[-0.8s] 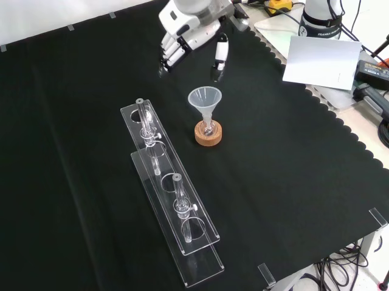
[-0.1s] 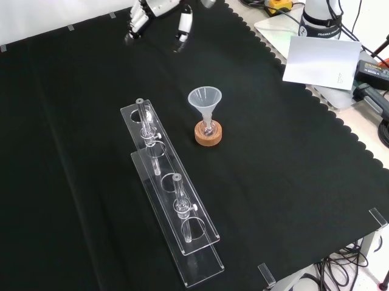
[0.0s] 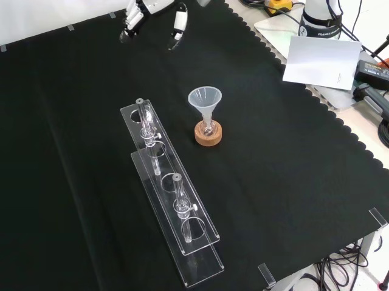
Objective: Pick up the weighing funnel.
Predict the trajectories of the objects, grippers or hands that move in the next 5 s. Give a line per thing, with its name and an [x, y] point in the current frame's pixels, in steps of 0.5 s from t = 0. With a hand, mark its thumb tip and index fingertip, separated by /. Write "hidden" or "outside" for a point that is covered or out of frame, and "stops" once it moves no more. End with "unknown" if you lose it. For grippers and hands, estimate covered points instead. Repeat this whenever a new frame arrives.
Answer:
white five-fingered robot hand: [170, 49]/[124, 41] [155, 54]/[112, 49] [156, 73]/[116, 71] [157, 91]/[119, 94] [159, 103]/[124, 106] [163, 110]/[128, 112] [162, 113]/[129, 115] [161, 114]/[129, 117] [160, 115]/[131, 118] stops

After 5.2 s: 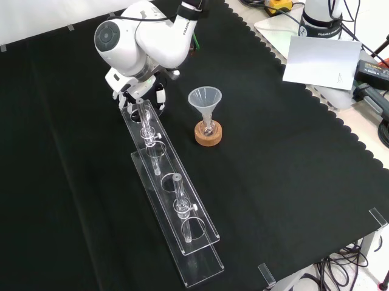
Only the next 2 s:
small clear glass weighing funnel: [145, 117] [145, 116] [143, 108] [140, 96] [139, 87]
white five-fingered robot hand: [157, 116]/[133, 119] [157, 116]/[134, 118] [155, 109]/[132, 108] [152, 97]/[128, 96] [151, 88]/[127, 87]

